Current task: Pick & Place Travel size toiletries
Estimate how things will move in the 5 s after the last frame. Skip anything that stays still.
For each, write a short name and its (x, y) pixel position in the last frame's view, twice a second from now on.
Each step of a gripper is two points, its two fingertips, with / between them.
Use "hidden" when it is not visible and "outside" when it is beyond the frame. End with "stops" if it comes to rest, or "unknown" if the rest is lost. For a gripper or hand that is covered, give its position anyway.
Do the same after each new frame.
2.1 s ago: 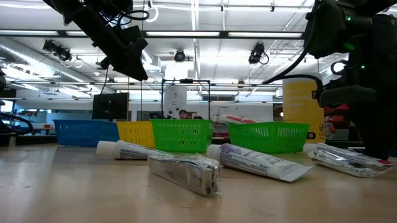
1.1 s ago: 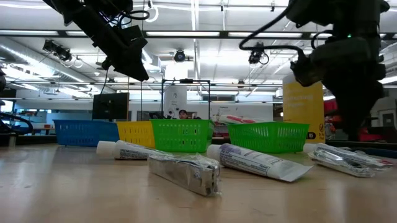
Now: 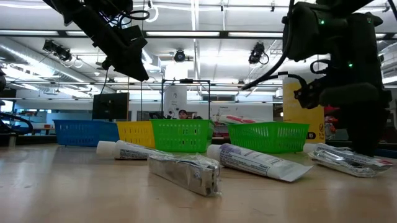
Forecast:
dark blue razor: (376, 152) (328, 120) (280, 87) (233, 54) (196, 25) (191, 30) (190, 34) (189, 36) (189, 38) (188, 47) (164, 62)
robot's left gripper: (143, 80)/(147, 78) (143, 80)/(147, 78) (143, 79)/(147, 78) (164, 62)/(166, 59) (174, 28)/(173, 21) (175, 29)/(174, 22) (198, 36)/(199, 22) (205, 39)/(206, 32) (205, 38)/(205, 36) (202, 48)/(203, 46) (180, 74)/(181, 73)
robot's right gripper: (367, 163)/(370, 160) (366, 162)/(367, 161) (333, 126)/(334, 126) (223, 40)/(224, 42) (192, 7)/(192, 9) (188, 21)/(188, 23) (188, 21)/(188, 23) (188, 24)/(188, 26) (188, 24)/(189, 28) (190, 32)/(193, 40) (203, 58)/(206, 64)

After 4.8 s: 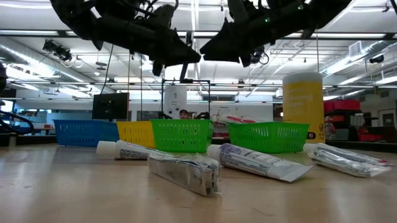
dark blue razor: (187, 56) (131, 72) (116, 94) (104, 111) (104, 111) (103, 116) (102, 120) (100, 124) (100, 126) hidden hidden
robot's left gripper: (199, 60)/(199, 58) (139, 80)/(140, 79) (116, 103)/(118, 104) (108, 120)/(109, 121) (111, 115)/(113, 116) (109, 118)/(110, 118) (105, 121)/(107, 122) (106, 125)/(107, 126) (105, 126)/(108, 127) (103, 124)/(110, 126) (131, 93)/(135, 92)
robot's right gripper: (200, 52)/(204, 58) (209, 54)/(213, 59) (208, 51)/(213, 56) (208, 52)/(213, 57) (208, 52)/(213, 57) (208, 52)/(212, 57) (207, 50)/(212, 56) (205, 47)/(210, 53) (203, 39)/(207, 47) (203, 40)/(208, 48) (211, 60)/(215, 67)

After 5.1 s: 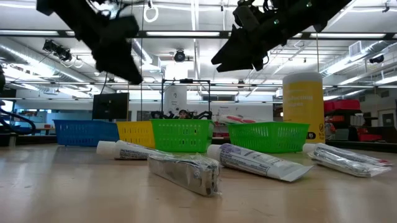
white toothpaste tube: (133, 151) (133, 151) (133, 151) (133, 151) (133, 151) (133, 151) (133, 151) (133, 151) (133, 150) (131, 105) (140, 99)
robot's left gripper: (139, 82)/(142, 80) (143, 74)/(139, 65) (133, 107)/(128, 98) (140, 105)/(135, 95) (144, 139)/(138, 137) (135, 149)/(131, 148) (136, 158)/(131, 161) (131, 164)/(126, 168) (131, 163)/(129, 165) (139, 109)/(139, 106) (146, 90)/(151, 89)
robot's right gripper: (212, 62)/(217, 70) (210, 59)/(216, 68) (210, 58)/(215, 68) (209, 55)/(214, 66) stops

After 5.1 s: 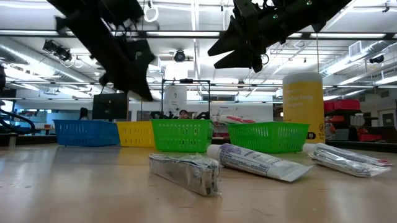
white toothpaste tube: (141, 97) (144, 121) hidden hidden hidden hidden hidden hidden hidden hidden hidden
white toothpaste tube: hidden hidden hidden hidden hidden hidden (5, 171) (51, 151) (96, 131) (122, 117) (148, 103)
robot's left gripper: (146, 101)/(151, 101) (147, 122)/(155, 122) (162, 92)/(168, 87) (114, 60)/(86, 41) (60, 82)/outside (25, 146)/outside (17, 184)/outside (66, 169)/(30, 173) (152, 107)/(150, 106) (164, 81)/(170, 80) (157, 105)/(162, 105)

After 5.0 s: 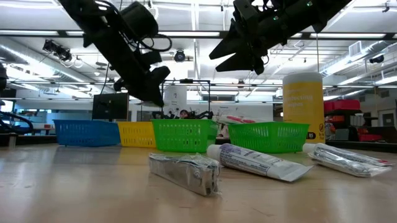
robot's left gripper: (157, 105)/(162, 105) (148, 116)/(156, 116) (171, 100)/(178, 97) (177, 86)/(183, 82) (171, 74)/(175, 67) (169, 74)/(174, 67) (170, 74)/(175, 68) (170, 74)/(175, 68) (163, 84)/(168, 79) (165, 82)/(169, 78) (172, 69)/(176, 64)
robot's right gripper: (210, 58)/(216, 70) (210, 57)/(216, 69) (210, 57)/(216, 69) (217, 41)/(217, 57) (220, 18)/(213, 43) (217, 22)/(211, 49) (226, 44)/(223, 70) (278, 14)/(260, 55) (286, 16)/(265, 59) (302, 73)/(278, 101) (236, 103)/(238, 118)

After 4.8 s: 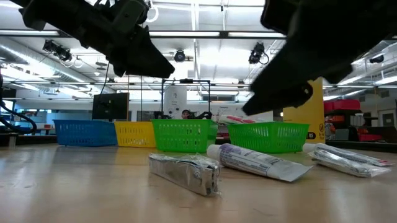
white and purple toothpaste tube: (258, 162) (258, 162) (257, 162) (256, 163) (260, 164) (265, 161) (266, 159) (267, 158) (267, 157) (266, 156) (241, 131)
robot's left gripper: (169, 75)/(174, 70) (173, 68)/(177, 62) (173, 68)/(178, 62) (174, 67)/(178, 63) (174, 67)/(178, 63) (175, 68)/(179, 65) (176, 70)/(180, 67) (177, 71)/(181, 68) (177, 71)/(181, 68) (172, 64)/(176, 61) (162, 46)/(165, 41)
robot's right gripper: (254, 90)/(246, 110) (231, 125)/(234, 138) (221, 142)/(229, 158) (235, 165)/(241, 170) (231, 168)/(240, 173) (233, 172)/(239, 175) (241, 175)/(241, 177) (253, 171)/(250, 168) (253, 172)/(248, 168) (247, 168)/(244, 166) (223, 144)/(224, 143)

